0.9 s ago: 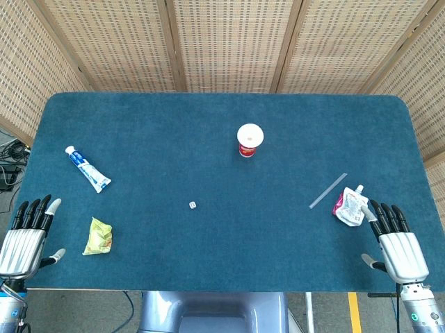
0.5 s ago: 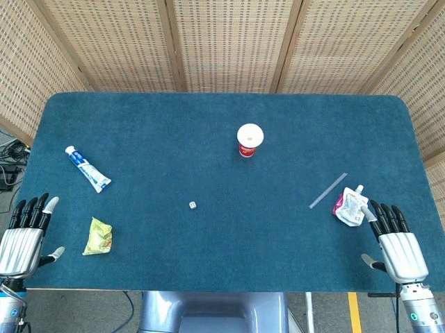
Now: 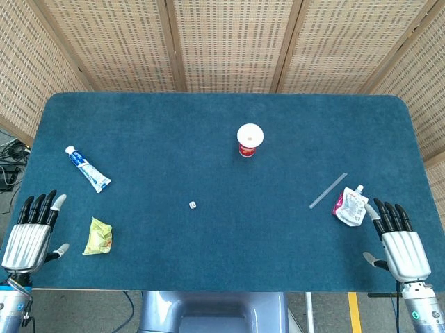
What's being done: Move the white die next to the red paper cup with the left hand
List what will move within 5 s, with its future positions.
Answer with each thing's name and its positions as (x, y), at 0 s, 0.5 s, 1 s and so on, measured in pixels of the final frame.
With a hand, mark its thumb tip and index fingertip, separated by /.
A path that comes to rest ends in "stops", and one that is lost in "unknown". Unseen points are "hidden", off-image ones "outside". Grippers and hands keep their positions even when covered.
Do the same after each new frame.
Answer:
white die: (193, 205) (193, 205) (193, 205) (193, 205) (193, 205) (193, 205) (193, 205) (193, 203) (194, 190) (204, 175) (205, 164)
left robot hand: (67, 245)/(65, 196) (99, 212)/(115, 173) (148, 200)/(161, 183) (171, 202)/(186, 186) (180, 207)/(196, 192) (188, 209)/(204, 194) (190, 209)/(204, 196) (191, 207)/(204, 194) (192, 194)/(205, 180) (189, 186)/(206, 166) (171, 187)/(191, 157)
right robot hand: (364, 253)/(366, 205) (369, 249)/(371, 201) (373, 245)/(380, 197) (375, 243)/(382, 195) (377, 242)/(385, 194) (379, 241)/(389, 193) stops

